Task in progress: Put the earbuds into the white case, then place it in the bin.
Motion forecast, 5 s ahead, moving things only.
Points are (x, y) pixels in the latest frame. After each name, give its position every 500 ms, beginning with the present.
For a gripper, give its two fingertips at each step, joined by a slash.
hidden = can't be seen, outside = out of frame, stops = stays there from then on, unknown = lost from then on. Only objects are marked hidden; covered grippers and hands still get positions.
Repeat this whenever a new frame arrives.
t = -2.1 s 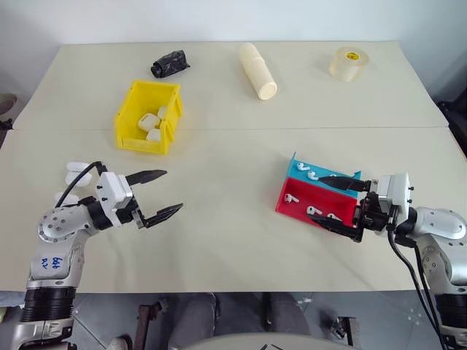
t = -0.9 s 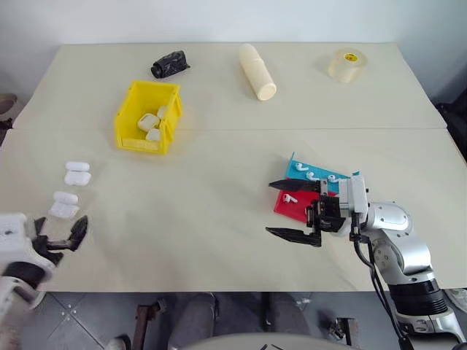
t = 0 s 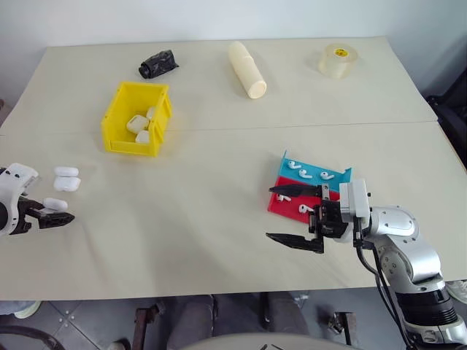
white earbud charging case: (54, 211) (54, 211) (53, 213) (91, 202) (138, 188) (204, 187) (240, 201) (248, 208) (250, 213) stops
left gripper: (48, 206)/(75, 217) (48, 206)/(74, 222) (47, 206)/(71, 226) (86, 196)/(108, 216) (134, 184)/(154, 205) (201, 180)/(218, 205) (237, 187)/(251, 221) (245, 194)/(257, 229) (247, 199)/(259, 234) stops
right gripper: (269, 190)/(266, 234) (268, 187)/(265, 232) (266, 186)/(263, 230) (275, 188)/(270, 230) (285, 190)/(278, 231) (319, 200)/(306, 237) (360, 212)/(342, 244) (337, 204)/(321, 232) (333, 208)/(322, 227) (330, 209)/(326, 221) (331, 211)/(328, 222)

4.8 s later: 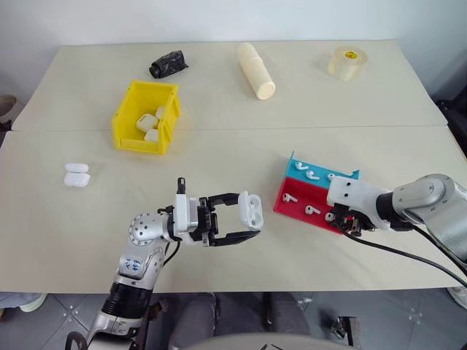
white earbud charging case: (251, 211) (250, 211) (243, 210) (236, 201) (235, 199) (235, 199) (234, 201) (238, 200) (229, 206) (227, 205) (241, 206)
white earbud: (331, 217) (328, 215) (317, 204) (283, 180) (249, 181) (241, 183) (240, 187) (245, 191) (234, 197) (231, 196) (245, 198)
left gripper: (248, 197)/(261, 232) (247, 197)/(260, 231) (240, 196)/(254, 231) (233, 190)/(248, 223) (232, 188)/(246, 223) (233, 189)/(246, 223) (232, 191)/(245, 225) (236, 190)/(246, 226) (226, 194)/(238, 228) (225, 194)/(238, 226) (238, 195)/(252, 227)
right gripper: (331, 211)/(329, 222) (328, 209)/(325, 220) (314, 197)/(312, 208) (281, 171)/(276, 184) (248, 172)/(242, 186) (240, 174)/(235, 187) (238, 176)/(233, 190) (238, 172)/(231, 210) (317, 185)/(304, 225) (371, 193)/(353, 224) (343, 152)/(329, 182)

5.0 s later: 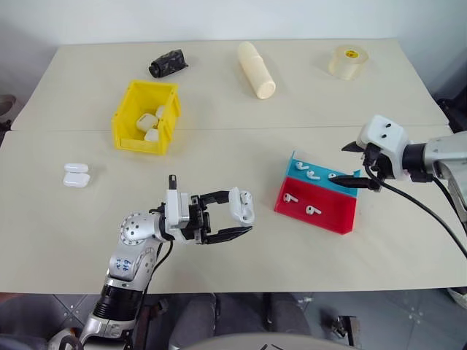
white earbud charging case: (242, 206) (243, 206) (244, 205) (244, 205) (242, 200) (240, 196) (239, 191) (244, 178) (245, 182) (247, 191) (248, 201)
white earbud: (246, 198) (248, 197) (248, 196) (248, 196) (246, 191) (244, 187) (243, 182) (247, 168) hidden hidden hidden
white earbud: (333, 177) (332, 177) (332, 177) (331, 178) (312, 172) (293, 166) (274, 164) (253, 176) hidden hidden hidden
left gripper: (239, 195)/(252, 227) (241, 194)/(255, 227) (241, 194)/(255, 226) (241, 193)/(255, 225) (239, 189)/(254, 221) (237, 185)/(252, 216) (236, 181)/(251, 211) (241, 170)/(256, 199) (244, 174)/(256, 202) (246, 181)/(255, 210) (249, 188)/(253, 217)
right gripper: (341, 149)/(328, 179) (338, 160)/(332, 187) (331, 165)/(329, 187) (326, 169)/(325, 187) (308, 163)/(306, 178) (290, 158)/(288, 169) (270, 155)/(269, 165) (253, 164)/(250, 173) (244, 177)/(241, 184) (237, 190)/(235, 195) (230, 203)/(229, 207)

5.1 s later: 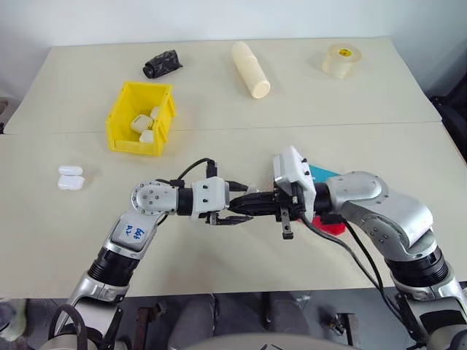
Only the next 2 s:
white earbud charging case: (248, 201) (205, 191) (140, 160) (116, 121) (136, 131)
left gripper: (249, 188)/(253, 217) (200, 182)/(214, 206) (130, 161)/(155, 169) (106, 123)/(135, 122) (124, 119)/(156, 122)
right gripper: (229, 203)/(228, 209) (269, 186)/(265, 199) (292, 161)/(280, 196) (292, 156)/(276, 193) (285, 152)/(266, 188)

